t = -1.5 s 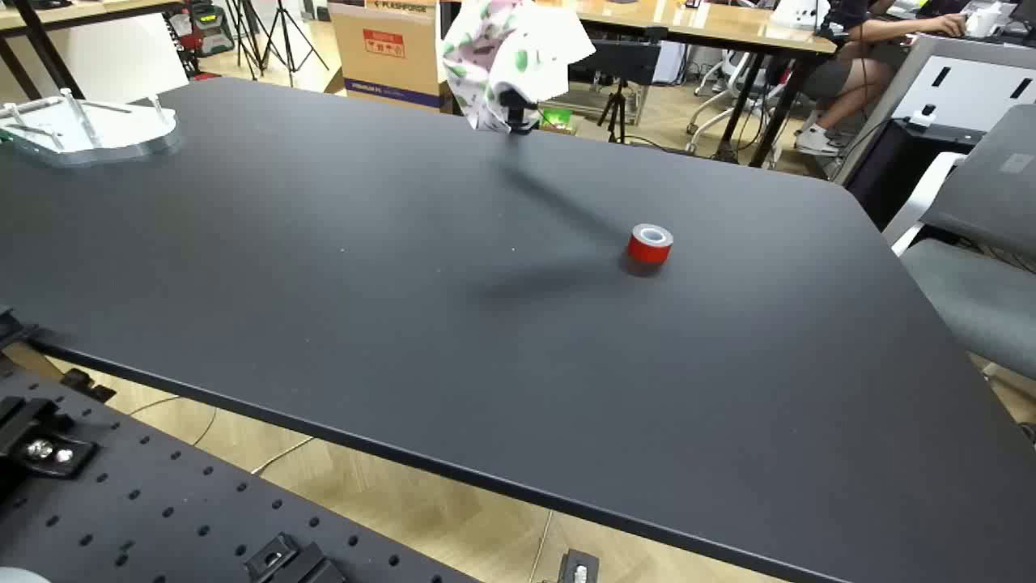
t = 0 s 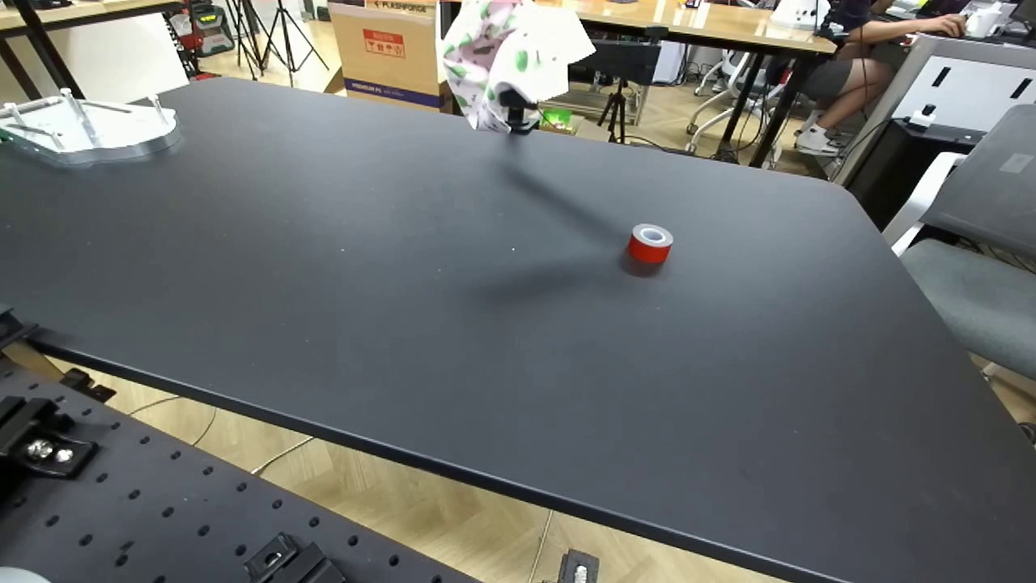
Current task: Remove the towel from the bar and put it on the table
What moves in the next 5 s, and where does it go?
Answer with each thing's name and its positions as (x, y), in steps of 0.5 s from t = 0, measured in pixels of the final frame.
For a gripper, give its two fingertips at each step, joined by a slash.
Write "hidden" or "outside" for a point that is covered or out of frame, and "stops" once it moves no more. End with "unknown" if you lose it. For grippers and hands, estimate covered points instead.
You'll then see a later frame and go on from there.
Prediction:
white towel with green leaf print: (508, 55) (508, 55) (508, 55) (508, 55) (510, 56) (511, 58) (510, 58) (491, 65) (404, 106) (338, 156) (354, 173)
black two-finger gripper: outside outside outside outside outside outside (494, 28)/(529, 13) (470, 22)/(481, 16) (378, 37)/(390, 36) (328, 71)/(344, 69) (328, 93)/(362, 90)

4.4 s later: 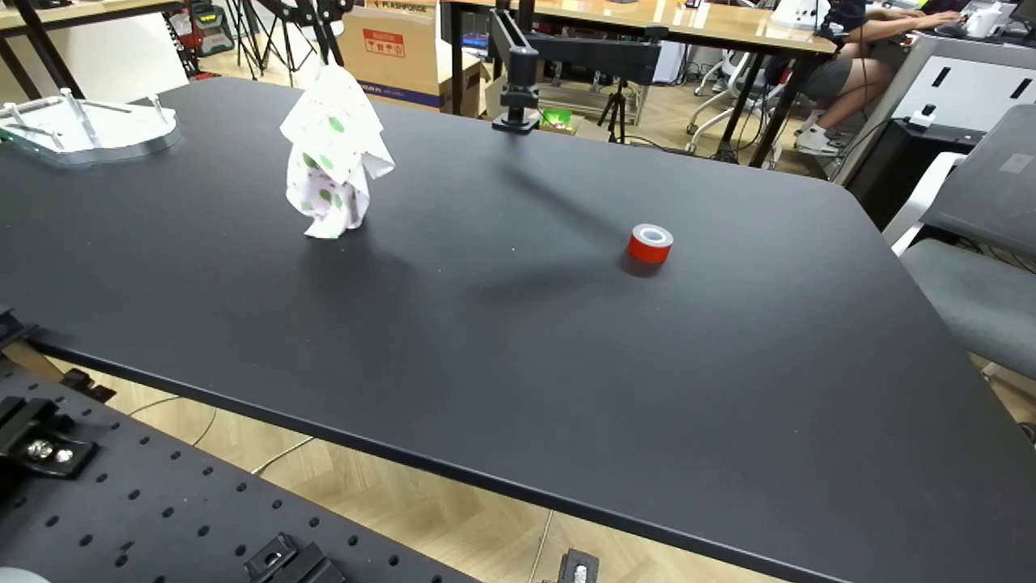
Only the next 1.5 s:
white towel with green leaf print: (335, 152) (351, 170) (367, 187) (377, 199)
black two-finger gripper: (329, 66)/(340, 65) (328, 88)/(358, 85) (327, 110)/(376, 106) (327, 125)/(388, 120)

